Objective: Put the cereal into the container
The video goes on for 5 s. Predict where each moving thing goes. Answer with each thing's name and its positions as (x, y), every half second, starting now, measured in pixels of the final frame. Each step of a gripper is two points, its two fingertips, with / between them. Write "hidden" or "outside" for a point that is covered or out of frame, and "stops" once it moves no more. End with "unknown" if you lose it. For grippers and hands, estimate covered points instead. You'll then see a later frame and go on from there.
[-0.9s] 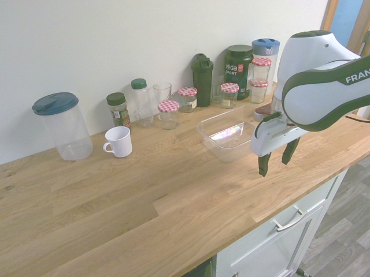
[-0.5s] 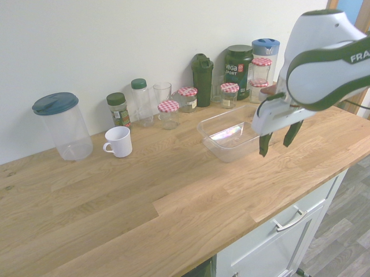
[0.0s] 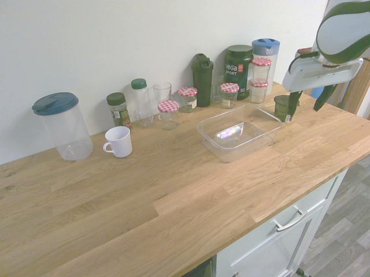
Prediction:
dark green cereal cup: (286, 109) (286, 109) (286, 109) (286, 109) (286, 108) (286, 107) (281, 99) (264, 89) (244, 107) (243, 126) (243, 127)
robot gripper: (291, 115)/(316, 111) (299, 121)/(322, 117) (290, 123)/(311, 120) (283, 122)/(303, 118) (279, 118)/(298, 117) (274, 115)/(294, 114) (269, 106)/(290, 105) (252, 96)/(273, 93) (233, 115)/(254, 111) (232, 134)/(252, 128) (232, 134)/(253, 129)

